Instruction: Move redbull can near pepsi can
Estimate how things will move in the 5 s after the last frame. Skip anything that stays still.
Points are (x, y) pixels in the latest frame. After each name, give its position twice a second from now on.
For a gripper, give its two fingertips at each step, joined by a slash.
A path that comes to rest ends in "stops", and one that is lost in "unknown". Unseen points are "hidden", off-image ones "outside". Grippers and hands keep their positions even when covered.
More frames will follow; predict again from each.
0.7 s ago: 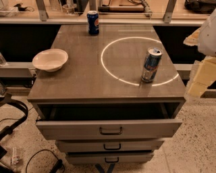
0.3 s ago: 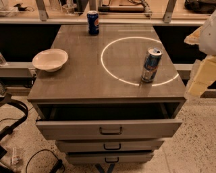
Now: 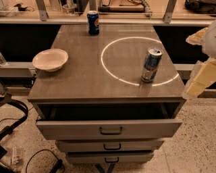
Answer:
blue and silver Red Bull can: (152, 65) (152, 65) (152, 65) (152, 65) (152, 65) (152, 65) (151, 65) (150, 65) (147, 66) (145, 65) (146, 60)
robot gripper: (184, 97)/(187, 40) (186, 95)/(198, 43) (181, 91)/(195, 44) (172, 85)/(186, 44) (167, 83)/(179, 46) (162, 83)/(174, 47) (156, 79)/(166, 51) (149, 73)/(157, 57) (144, 70)/(151, 59) (141, 69)/(148, 58) (142, 64)/(150, 53)

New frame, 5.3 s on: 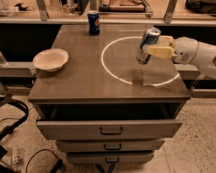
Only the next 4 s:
blue and silver Red Bull can: (148, 46) (142, 22) (130, 11) (119, 10) (118, 16) (114, 19) (109, 23) stops
robot gripper: (144, 48)/(151, 40) (138, 23)/(145, 17) (126, 10)/(132, 6) (115, 9)/(121, 6) (114, 16)/(119, 14) (110, 19)/(115, 17) (105, 22)/(110, 20) (104, 24)/(109, 21) (103, 24)/(108, 22)

